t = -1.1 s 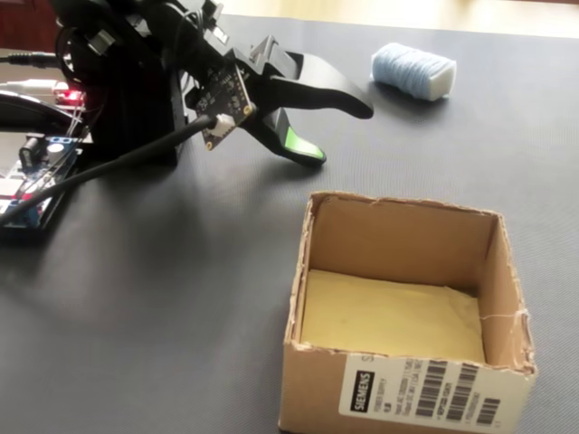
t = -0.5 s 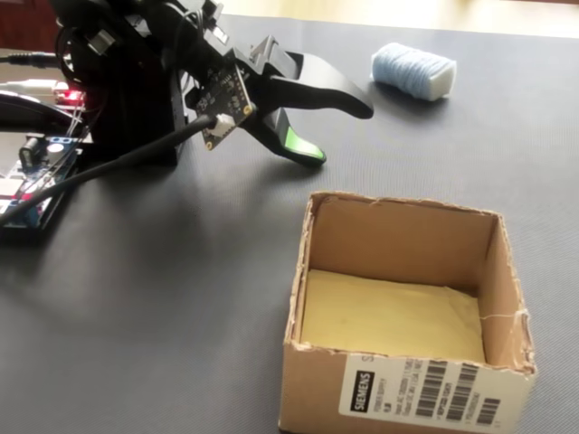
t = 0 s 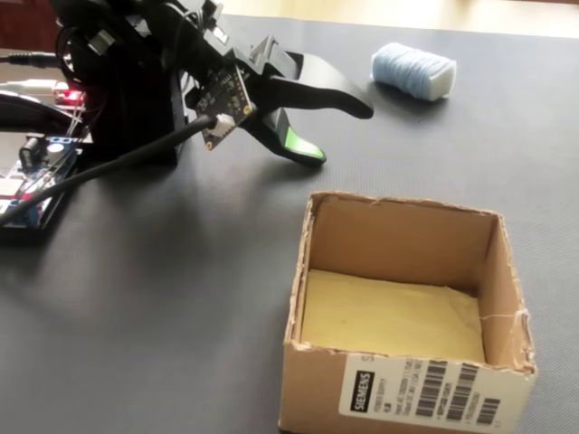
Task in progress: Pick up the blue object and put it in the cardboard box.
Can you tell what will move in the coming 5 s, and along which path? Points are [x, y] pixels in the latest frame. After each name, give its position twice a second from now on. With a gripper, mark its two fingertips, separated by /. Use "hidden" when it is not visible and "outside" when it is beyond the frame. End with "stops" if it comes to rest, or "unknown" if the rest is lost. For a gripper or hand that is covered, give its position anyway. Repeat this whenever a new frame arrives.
black robot gripper: [323, 161]/[370, 114] [323, 161]/[370, 114] [323, 161]/[370, 114] [319, 151]/[364, 102] [314, 134]/[355, 82] [308, 117]/[346, 62] [332, 94]/[374, 40] [365, 69]/[411, 18] [377, 87]/[429, 46] [387, 90]/[434, 53] [396, 90]/[436, 54]

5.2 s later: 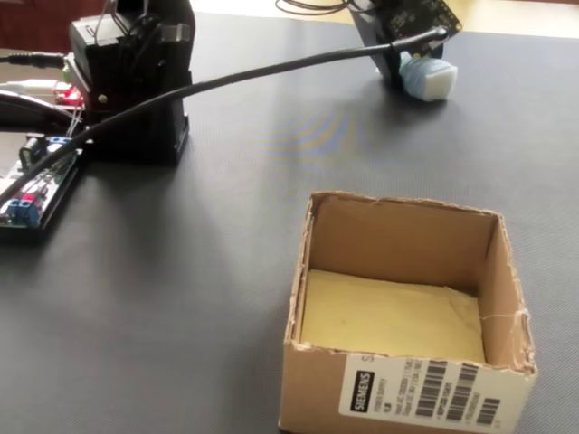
light blue yarn spool: [421, 71] [419, 69] [410, 73] [400, 105] [388, 156] [388, 229] [349, 311] [345, 316] stops
black robot gripper: [400, 89]/[437, 54] [401, 85]/[441, 49] [396, 90]/[440, 56] [381, 116]/[427, 92] [371, 161]/[410, 149] [393, 197]/[426, 187] [407, 204]/[428, 177] [421, 150]/[455, 103] [373, 131]/[421, 67] [330, 164]/[379, 109] [322, 169]/[370, 117]

